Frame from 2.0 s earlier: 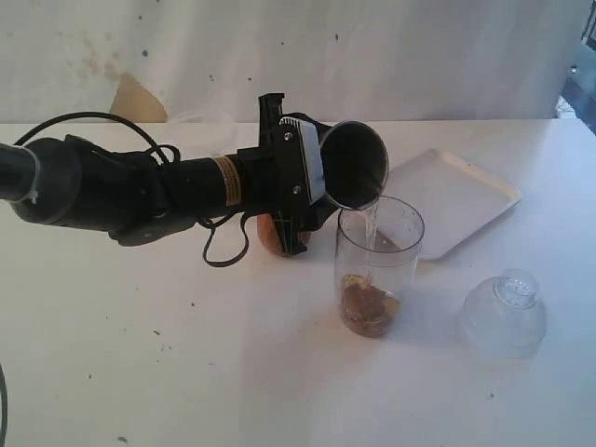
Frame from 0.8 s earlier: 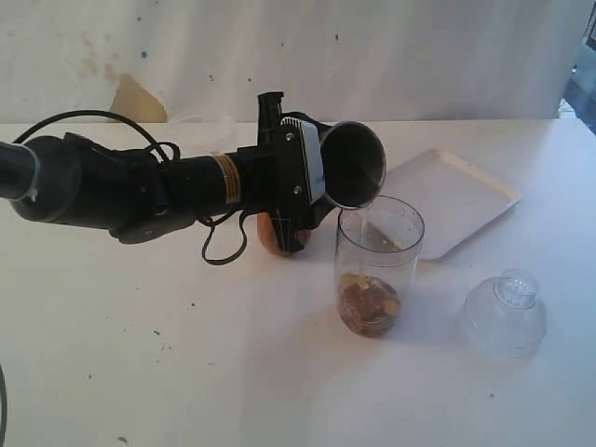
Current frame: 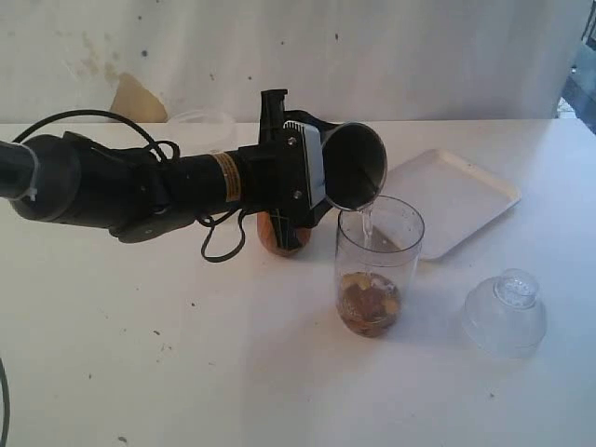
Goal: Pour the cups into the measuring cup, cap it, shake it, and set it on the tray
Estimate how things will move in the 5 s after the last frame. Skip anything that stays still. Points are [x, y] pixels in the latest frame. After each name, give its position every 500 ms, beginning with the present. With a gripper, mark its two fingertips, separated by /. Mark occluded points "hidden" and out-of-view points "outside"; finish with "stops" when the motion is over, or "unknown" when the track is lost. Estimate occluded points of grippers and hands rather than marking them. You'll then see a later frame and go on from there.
stainless steel cup: [342, 166] [343, 166] [343, 165] [339, 160] [322, 138] [283, 117] [190, 115] [66, 136] [52, 159] [71, 172] [83, 180]
robot's left gripper: [341, 131]/[346, 194] [343, 130]/[346, 193] [345, 126]/[345, 189] [343, 127]/[345, 191] [332, 124]/[358, 181] [287, 109]/[328, 146] [193, 103]/[245, 127] [47, 125]/[102, 129] [48, 155]/[98, 155] [68, 166]/[113, 165] [79, 169]/[124, 172]

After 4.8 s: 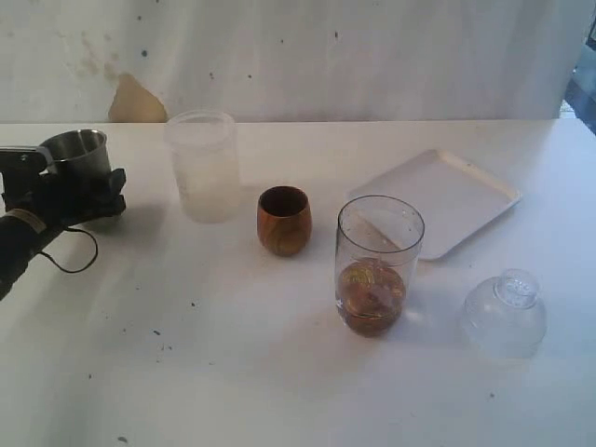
robot's left gripper: [79, 171]/[123, 172] [80, 173]/[124, 177] [72, 174]/[133, 178] [64, 170]/[127, 173] [45, 190]/[113, 190] [12, 189]/[88, 189] outside/[54, 168] outside/[17, 196] outside/[25, 221] outside outside

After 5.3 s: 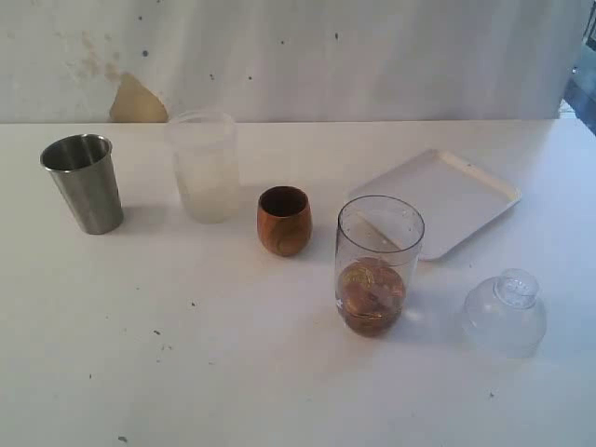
robot's right gripper: outside outside outside outside outside outside outside outside [535, 254]/outside [499, 277]/[568, 269] [496, 290]/[544, 283]

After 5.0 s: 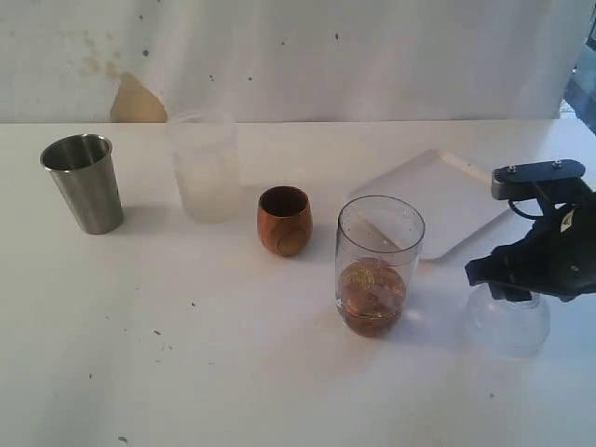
clear domed lid: [508, 314] [530, 267] [518, 192] [449, 188] [381, 183] [374, 181] [378, 183] [386, 182] [383, 195] [383, 209] [386, 210]
robot's right gripper: [496, 290]/[544, 283] [521, 241]/[563, 235] [505, 157]/[550, 150] [430, 153]/[472, 142] [353, 163]/[391, 149] [355, 164]/[392, 149] [359, 170]/[398, 156] [368, 159]/[407, 144] [362, 173]/[401, 159] [367, 193]/[405, 178] [370, 197]/[406, 180]

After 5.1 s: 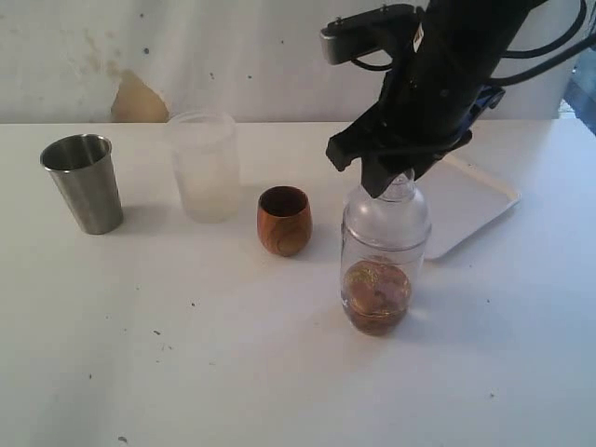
robot's right gripper: [370, 197]/[406, 180] [369, 198]/[408, 181] [363, 208]/[417, 186] [367, 214]/[421, 191] [363, 201]/[427, 175] [376, 135]/[447, 109] [399, 138]/[475, 109] [422, 222]/[495, 191] [428, 241]/[500, 206] [445, 307]/[514, 262] [390, 312]/[474, 259]

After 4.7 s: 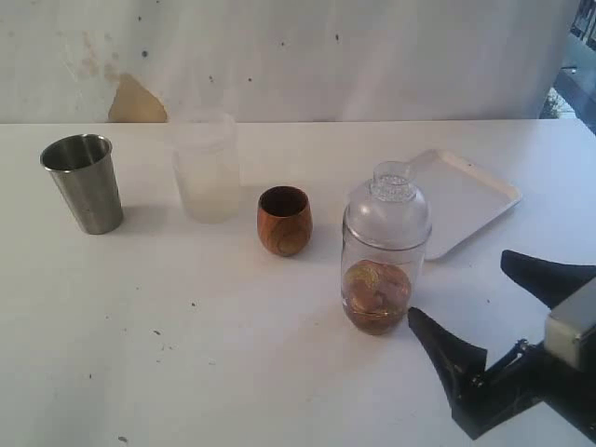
clear measuring shaker cup: [382, 265] [382, 265] [380, 264] [379, 262] [378, 262] [379, 261] [386, 258] [400, 229] [435, 200] [415, 218] [417, 213]
clear domed lid: [388, 210] [388, 210] [386, 208] [384, 207] [383, 206] [384, 205] [391, 200] [412, 166] [451, 133] [421, 154] [426, 144]
robot's right gripper: [419, 315]/[502, 261] [364, 316]/[440, 268] [339, 264]/[414, 226] [335, 252]/[410, 220] [333, 256]/[407, 224] [334, 256]/[407, 224] [343, 251]/[405, 226] [353, 218]/[420, 198] [385, 187]/[458, 171] [370, 209]/[438, 185] [363, 208]/[426, 183]

